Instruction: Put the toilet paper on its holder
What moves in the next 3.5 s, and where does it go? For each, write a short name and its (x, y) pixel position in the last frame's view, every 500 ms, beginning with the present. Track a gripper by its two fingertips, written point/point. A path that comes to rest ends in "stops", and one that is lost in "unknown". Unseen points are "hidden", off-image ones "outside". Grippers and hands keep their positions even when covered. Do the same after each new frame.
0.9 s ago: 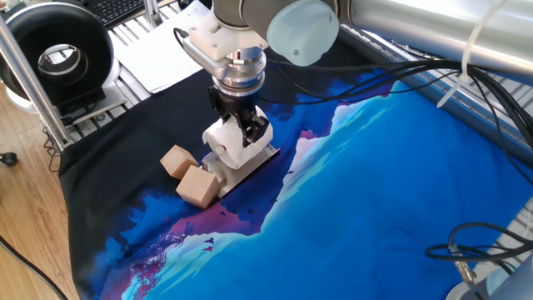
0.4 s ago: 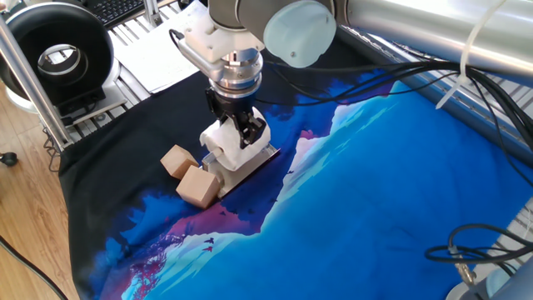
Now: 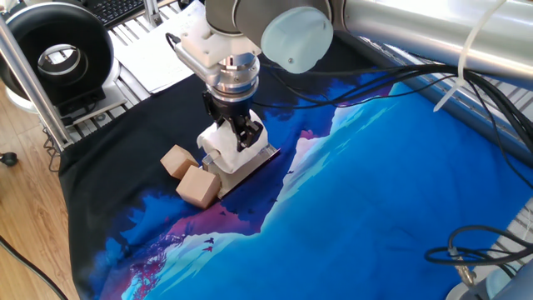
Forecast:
gripper: (241, 148)/(223, 133) (240, 150)/(222, 134) (239, 155)/(212, 129) (239, 153)/(211, 127) (243, 144)/(215, 118) (252, 126)/(231, 100) (264, 83)/(257, 66) (265, 57)/(265, 57)

